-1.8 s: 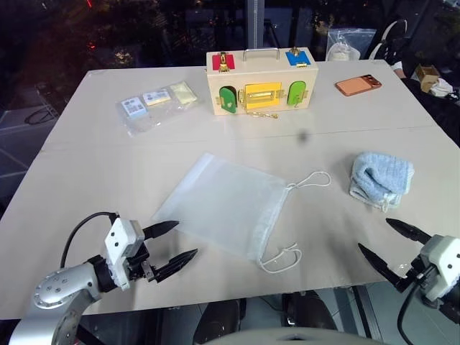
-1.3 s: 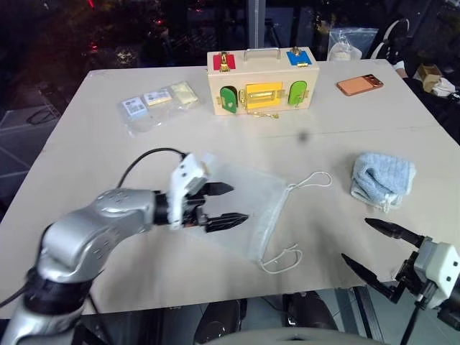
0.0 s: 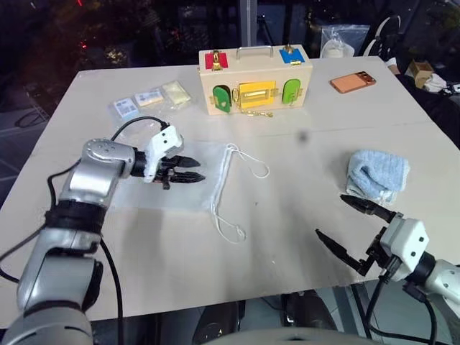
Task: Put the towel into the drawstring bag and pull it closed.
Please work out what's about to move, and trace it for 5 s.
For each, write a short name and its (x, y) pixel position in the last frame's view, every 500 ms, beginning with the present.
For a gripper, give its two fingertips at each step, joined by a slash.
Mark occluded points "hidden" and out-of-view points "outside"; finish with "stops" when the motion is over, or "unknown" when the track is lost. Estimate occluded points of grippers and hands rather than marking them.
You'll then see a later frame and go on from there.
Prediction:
white translucent drawstring bag: (172, 176) (176, 175) (178, 174) (178, 174) (177, 173) (173, 171) (171, 157) (185, 166) (202, 164) (210, 163) (216, 169)
left gripper: (201, 165)/(206, 178) (219, 167)/(221, 173) (231, 172)/(233, 174) (234, 173)/(236, 174) (230, 167)/(232, 168) (226, 170)/(228, 171) (211, 153)/(212, 155) (216, 165)/(217, 167) (232, 163)/(232, 165) (240, 158)/(240, 159) (245, 162)/(246, 164)
right gripper: (316, 229)/(340, 196) (313, 229)/(337, 196) (311, 232)/(335, 200) (311, 237)/(335, 205) (313, 239)/(336, 207) (312, 236)/(336, 204) (311, 230)/(337, 200) (308, 227)/(334, 198) (342, 206)/(369, 180) (390, 165)/(401, 151) (393, 165)/(392, 159)

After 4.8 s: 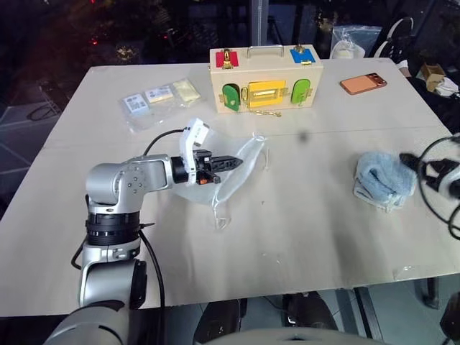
white translucent drawstring bag: (213, 167) (219, 171) (224, 174) (223, 164) (221, 155) (220, 144) (217, 140) (222, 152) (221, 152) (217, 152) (216, 153)
light blue folded towel: (385, 180) (371, 178) (349, 175) (313, 174) (278, 173) (252, 168) (236, 155) (231, 162) (227, 162) (224, 162) (223, 162)
left gripper: (242, 160)/(243, 162) (249, 165)/(250, 167) (255, 169)/(256, 170) (260, 164)/(260, 165) (264, 158)/(265, 160) (262, 167)/(262, 169) (265, 160)/(266, 162) (252, 160)/(252, 162) (237, 149)/(237, 151) (233, 146)/(233, 148) (217, 171)/(221, 177)
right gripper: (402, 161)/(400, 154) (379, 171)/(380, 166) (348, 178)/(349, 175) (312, 176)/(314, 173) (277, 175)/(278, 172) (254, 171)/(255, 167) (243, 162)/(245, 158) (260, 185)/(270, 170) (274, 177)/(293, 162) (269, 166)/(284, 156) (276, 156)/(279, 154)

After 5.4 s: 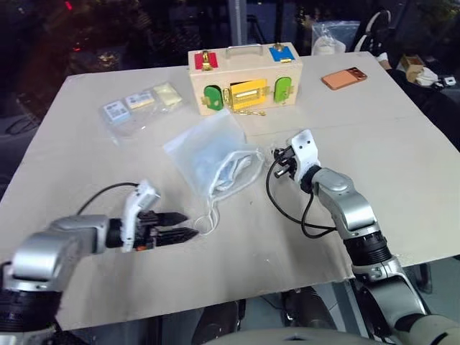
white translucent drawstring bag: (215, 153) (218, 153) (223, 139) (236, 92) (225, 109) (216, 140) (240, 138) (240, 141) (238, 139) (243, 135) (272, 126)
light blue folded towel: (221, 163) (224, 163) (229, 139) (243, 102) (233, 115) (225, 145) (244, 143) (243, 145) (241, 143) (246, 142) (277, 146)
left gripper: (188, 217)/(199, 232) (226, 203)/(234, 211) (204, 157)/(205, 159) (151, 54)/(154, 57) (147, 72)/(150, 75) (205, 61)/(207, 65) (236, 14)/(239, 19) (244, 21)/(246, 26) (240, 20)/(242, 25) (231, 25)/(234, 29) (202, 50)/(205, 53)
right gripper: (273, 152)/(276, 149) (275, 157)/(278, 155) (302, 111)/(305, 108) (360, 21)/(364, 18) outside (342, 115)/(352, 104) (269, 159)/(283, 150) (260, 175)/(271, 168) (252, 181)/(268, 171) (263, 164)/(281, 155) (351, 88)/(361, 84)

